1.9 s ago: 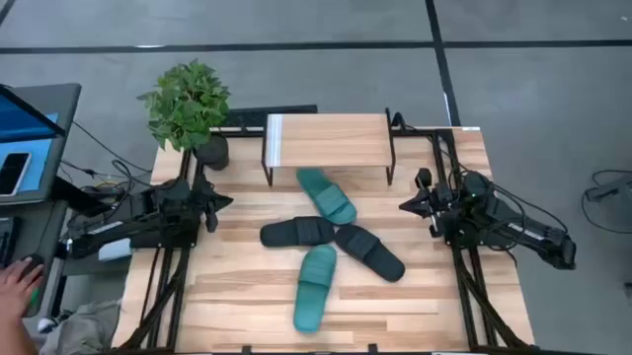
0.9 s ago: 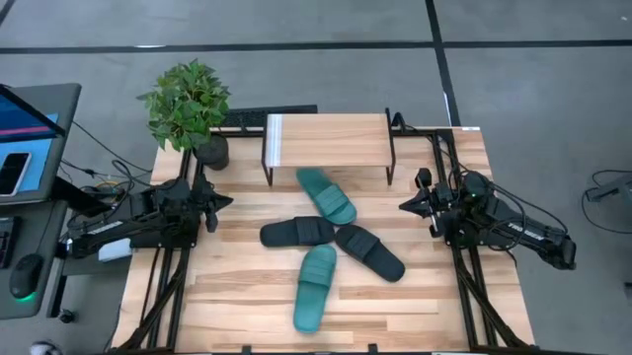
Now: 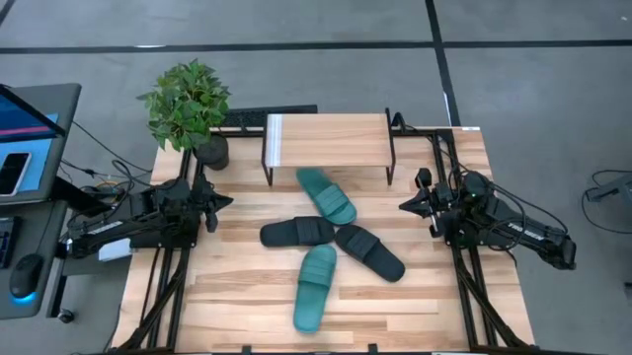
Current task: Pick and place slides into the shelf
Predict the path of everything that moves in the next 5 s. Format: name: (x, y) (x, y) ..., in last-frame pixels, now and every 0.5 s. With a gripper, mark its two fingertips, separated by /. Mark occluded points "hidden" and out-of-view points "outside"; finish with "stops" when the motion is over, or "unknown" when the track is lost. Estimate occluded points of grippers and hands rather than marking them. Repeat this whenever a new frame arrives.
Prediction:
robot's left gripper: (234, 200)/(234, 200) (234, 200)/(234, 200) (234, 200)/(234, 200) (234, 200)/(234, 200) (234, 200)/(234, 200) (234, 200)/(234, 200) (234, 200)/(234, 200) (234, 200)/(234, 200) (232, 192)/(232, 192) (231, 189)/(231, 189) (212, 162)/(212, 162)

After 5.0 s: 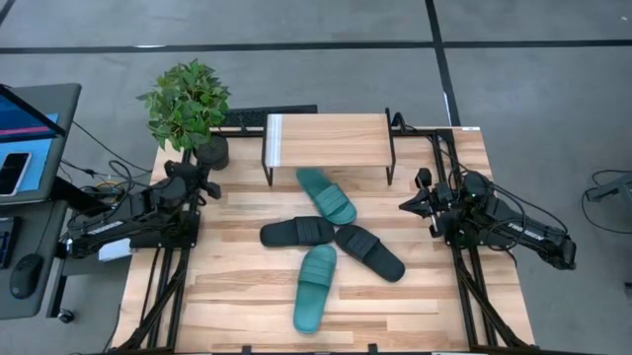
robot's left gripper: (212, 162)/(212, 162) (226, 169)/(226, 169) (236, 185)/(236, 185) (232, 171)/(232, 171) (234, 194)/(234, 194) (242, 224)/(242, 224) (249, 248)/(249, 248) (264, 235)/(264, 235) (268, 246)/(268, 246) (260, 242)/(260, 242) (266, 244)/(266, 244)

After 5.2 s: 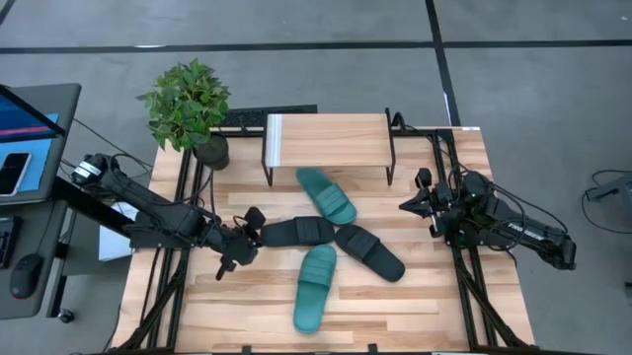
black slide sandal: (297, 232) (297, 232) (297, 232) (298, 231) (298, 231) (298, 230) (297, 228) (295, 229) (289, 241) (294, 231) (303, 189)
robot's left gripper: (267, 242)/(265, 244) (267, 240)/(260, 247) (271, 236)/(262, 241) (271, 237)/(262, 240) (272, 238)/(263, 242) (271, 236)/(263, 242) (265, 241)/(264, 242) (265, 246)/(264, 247) (259, 256)/(258, 258) (263, 254)/(262, 255) (283, 221)/(283, 222)

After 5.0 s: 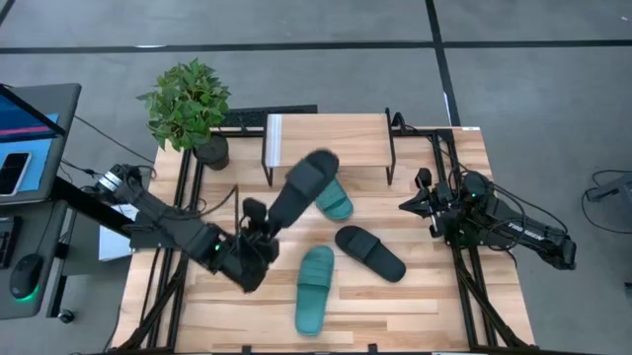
black slide sandal: (303, 189) (297, 132) (289, 120) (285, 131) (279, 132) stops
robot's left gripper: (283, 221)/(283, 222) (294, 164)/(295, 165) (286, 153)/(287, 155) (282, 161)/(282, 162) stops

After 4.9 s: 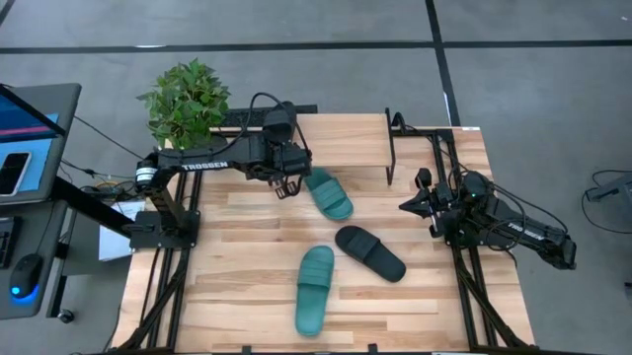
robot's left gripper: (280, 162)/(281, 163) (283, 166)/(284, 167) (280, 165)/(281, 166) (278, 165)/(278, 166) (277, 166)/(278, 170) (279, 165)/(281, 171) (279, 165)/(281, 171) (279, 165)/(281, 171) (280, 167)/(282, 174) stops

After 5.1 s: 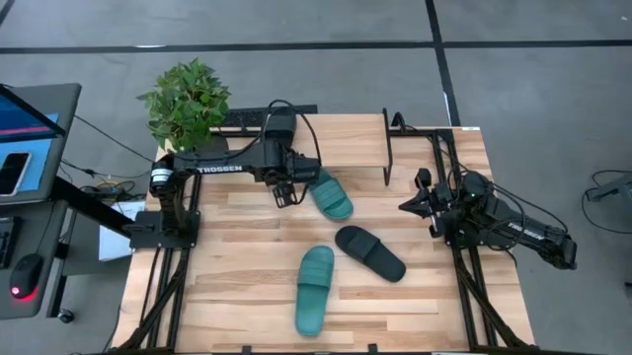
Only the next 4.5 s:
robot's left gripper: (277, 165)/(282, 183) (285, 182)/(295, 199) (295, 180)/(308, 196) (293, 194)/(307, 209) (305, 220)/(317, 237) (311, 209)/(320, 229) (287, 217)/(289, 239) (277, 212)/(281, 231) stops

